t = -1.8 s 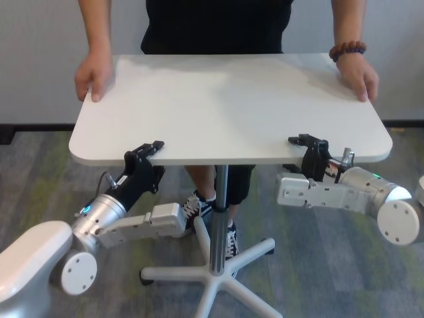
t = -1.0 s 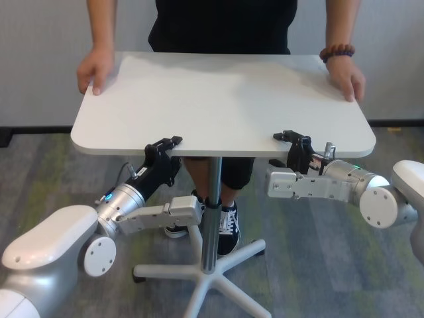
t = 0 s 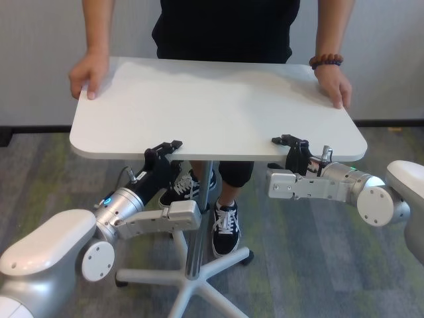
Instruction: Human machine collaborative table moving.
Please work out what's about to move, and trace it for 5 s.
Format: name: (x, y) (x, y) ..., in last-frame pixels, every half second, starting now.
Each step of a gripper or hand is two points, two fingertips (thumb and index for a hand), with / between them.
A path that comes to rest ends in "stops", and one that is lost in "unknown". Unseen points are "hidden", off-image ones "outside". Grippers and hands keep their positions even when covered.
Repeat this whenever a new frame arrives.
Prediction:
hand on the left: (91, 98)/(77, 99) (90, 95)/(76, 95) (93, 93)/(78, 93) (96, 93)/(81, 93) (99, 96)/(86, 94) (98, 99)/(85, 97) (93, 101)/(80, 99) stops
hand on the right: (338, 107)/(347, 108) (337, 108)/(346, 109) (340, 109)/(349, 109) (342, 110)/(351, 110) (343, 112)/(353, 112) (340, 111)/(350, 112) (333, 108)/(344, 109) (330, 106)/(341, 107) stops
robot's left gripper: (177, 124)/(182, 134) (176, 123)/(181, 133) (176, 122)/(181, 132) (174, 124)/(179, 134) (169, 134)/(172, 144) (168, 143)/(170, 152) (171, 145)/(173, 155) stops
robot's right gripper: (269, 173)/(272, 152) (269, 173)/(272, 152) (273, 172)/(276, 151) (277, 172)/(280, 151) (278, 175)/(281, 154) (277, 174)/(280, 154) stops

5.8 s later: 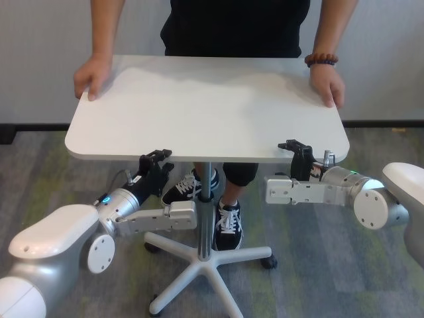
hand on the left: (91, 99)/(79, 99) (91, 99)/(79, 97) (92, 97)/(79, 95) (90, 97)/(78, 96) (89, 98)/(77, 97) (90, 99)/(77, 98) (89, 100)/(77, 99) (89, 100)/(77, 99) (94, 83)/(81, 88) (112, 64)/(100, 69) (120, 53)/(107, 59)
hand on the right: (330, 107)/(340, 108) (330, 106)/(340, 108) (330, 106)/(341, 107) (328, 104)/(338, 105) (326, 102)/(336, 104) (325, 102)/(336, 103) (323, 102)/(334, 103) (323, 103)/(335, 104) (307, 79)/(326, 81) (280, 58)/(291, 61) (264, 50)/(268, 55)
robot's left gripper: (171, 145)/(174, 157) (170, 141)/(175, 161) (169, 137)/(175, 165) (170, 136)/(176, 167) (169, 137)/(176, 169) (160, 144)/(168, 178) (136, 147)/(151, 183) (110, 154)/(133, 191) (102, 143)/(130, 182) (96, 109)/(132, 151) (93, 84)/(133, 129)
robot's right gripper: (276, 174)/(279, 149) (275, 178)/(279, 145) (275, 179)/(280, 144) (275, 179)/(279, 145) (271, 181)/(274, 146) (260, 192)/(263, 155) (236, 193)/(243, 154) (197, 174)/(213, 134) (172, 159)/(196, 118) (170, 124)/(205, 83) (168, 110)/(206, 69)

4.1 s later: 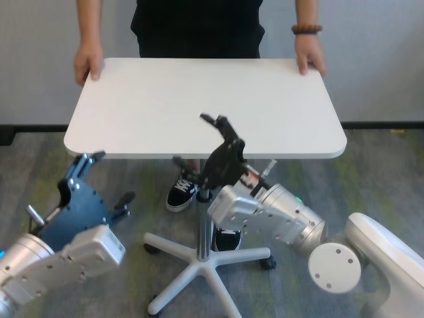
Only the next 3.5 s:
hand on the left: (95, 79)/(81, 85) (116, 60)/(104, 65) (118, 53)/(104, 60) (125, 53)/(110, 59) (119, 53)/(103, 61) (121, 56)/(103, 61) (123, 56)/(107, 62) (125, 58)/(109, 64)
hand on the right: (303, 74)/(323, 75) (274, 54)/(283, 58) (264, 52)/(268, 56) (258, 52)/(262, 57) (257, 51)/(261, 57) (248, 55)/(258, 61) (259, 58)/(270, 62) (276, 63)/(285, 68)
robot's left gripper: (101, 138)/(131, 177) (94, 101)/(132, 144) (94, 86)/(134, 131) (100, 102)/(135, 146) (102, 109)/(136, 153) (108, 112)/(141, 157) stops
robot's right gripper: (170, 153)/(197, 112) (170, 118)/(206, 77) (168, 112)/(206, 71) (172, 128)/(207, 88) (179, 138)/(212, 100) (184, 139)/(217, 102) stops

